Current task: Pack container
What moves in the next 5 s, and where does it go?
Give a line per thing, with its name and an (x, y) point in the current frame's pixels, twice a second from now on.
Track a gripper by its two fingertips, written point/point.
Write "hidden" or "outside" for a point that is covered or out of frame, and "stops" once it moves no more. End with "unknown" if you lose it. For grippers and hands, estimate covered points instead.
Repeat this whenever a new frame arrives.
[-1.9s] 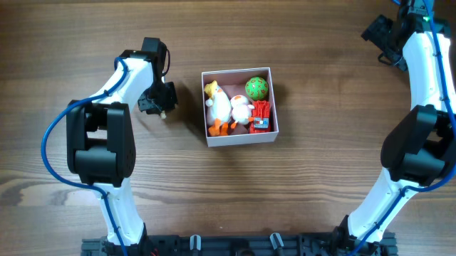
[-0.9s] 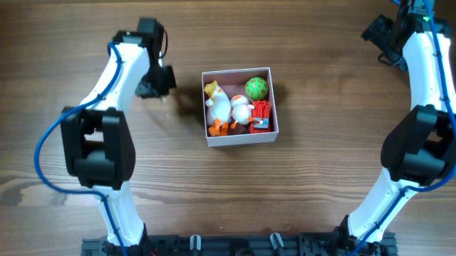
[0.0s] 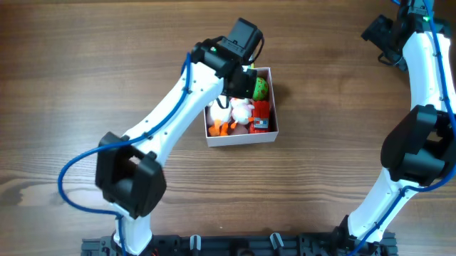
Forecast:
robot's left gripper: (239, 87)/(243, 88) (236, 91)/(246, 94) (217, 87)/(251, 93) (185, 67)/(223, 62) (165, 101)/(204, 95) (162, 109)/(202, 101) (156, 110)/(197, 103) (137, 83)/(182, 85) (111, 113)/(152, 110) (103, 130)/(146, 131) (98, 126)/(142, 129)

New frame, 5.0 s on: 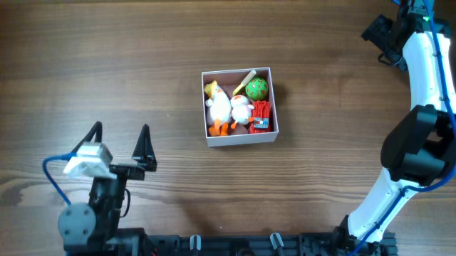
robot's left gripper: (98, 126)/(142, 129) (94, 134)/(140, 139) (102, 131)/(147, 137) (107, 128)/(149, 132) (120, 136)/(157, 137) stops
robot's right gripper: (374, 33)/(401, 56) (374, 33)/(401, 55) (374, 33)/(401, 56) (374, 33)/(401, 55) (374, 33)/(401, 55) (374, 33)/(401, 55) (374, 33)/(401, 55) (375, 33)/(401, 56) (377, 15)/(404, 38) outside (399, 21)/(451, 38)

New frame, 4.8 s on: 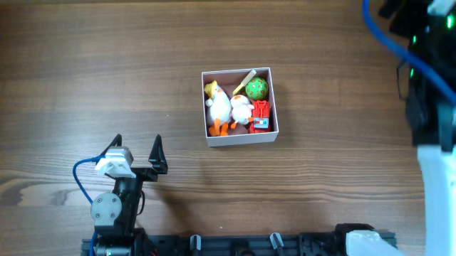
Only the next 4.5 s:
robot's right gripper: outside (380, 77)/(423, 93) (363, 117)/(402, 128) (351, 126)/(394, 131) (329, 132)/(367, 131) stops

